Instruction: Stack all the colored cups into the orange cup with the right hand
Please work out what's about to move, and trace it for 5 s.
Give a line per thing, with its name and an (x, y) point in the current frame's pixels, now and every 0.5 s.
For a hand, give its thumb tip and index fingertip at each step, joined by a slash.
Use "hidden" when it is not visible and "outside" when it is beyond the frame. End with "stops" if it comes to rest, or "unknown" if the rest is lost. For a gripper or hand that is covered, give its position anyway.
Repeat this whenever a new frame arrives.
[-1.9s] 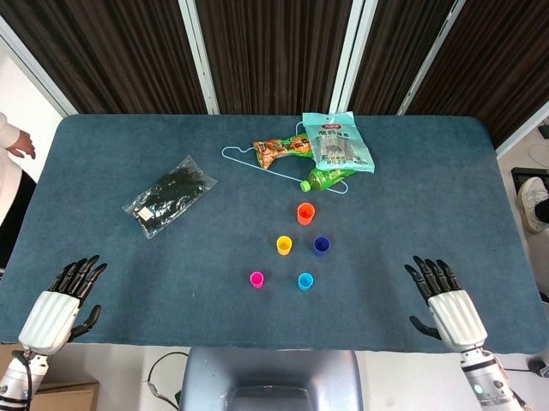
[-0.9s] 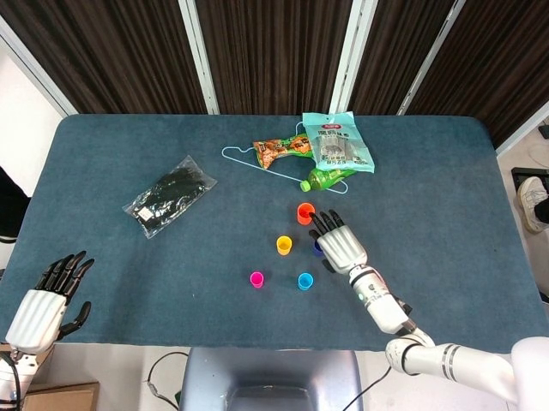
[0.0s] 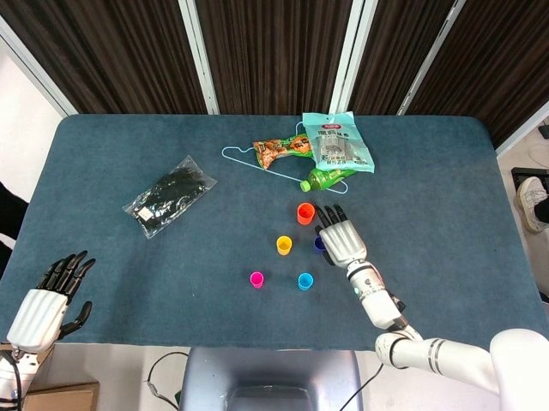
dark blue cup: (321, 245) (315, 226) (309, 212) hidden (310, 212) (310, 212) hidden hidden hidden (310, 212) (310, 212)
yellow cup: (284, 246) (284, 246) (284, 246) (284, 246) (284, 246) (285, 245) (295, 223) (307, 207) stops
right robot hand: (324, 253)/(317, 229) (317, 235)/(313, 211) (311, 221)/(307, 197) (304, 230)/(293, 191) (295, 252)/(282, 221) (288, 253)/(280, 228) (295, 232)/(291, 209) (306, 215)/(304, 193) (310, 216)/(306, 186) (298, 241)/(285, 204) (286, 279)/(265, 243)

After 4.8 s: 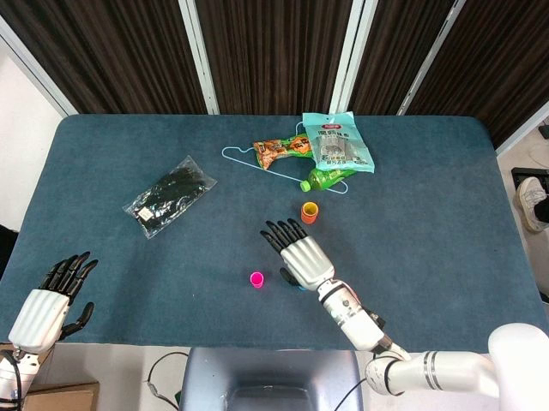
light blue cup: (305, 282) hidden (305, 282) (306, 270) (309, 212) stops
pink cup: (256, 279) (256, 279) (256, 279) (256, 279) (256, 279) (256, 279) (256, 279) (256, 279) (256, 279) (256, 279) (263, 257)
right robot hand: (281, 270)/(262, 232) (296, 286)/(276, 255) (310, 291)/(296, 267) (309, 278)/(300, 257) (310, 221)/(307, 199) (309, 216)/(307, 194) (313, 219)/(311, 195) (289, 265)/(271, 234) (270, 287)/(252, 258) (262, 288)/(250, 266) (266, 264)/(258, 243)

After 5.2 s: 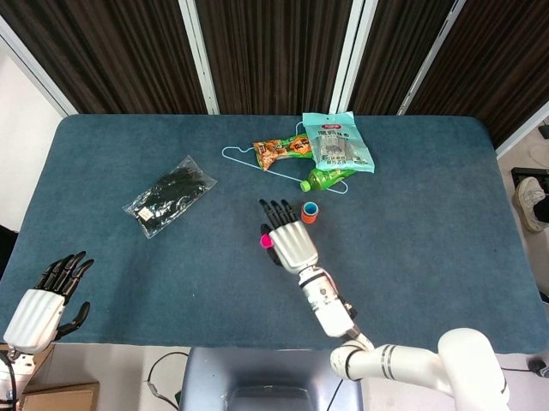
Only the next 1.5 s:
pink cup: (267, 241) (310, 200) (315, 204) (312, 206)
right robot hand: (269, 249)/(263, 228) (310, 209)/(310, 187) (316, 212)/(315, 191) (313, 215)/(312, 193)

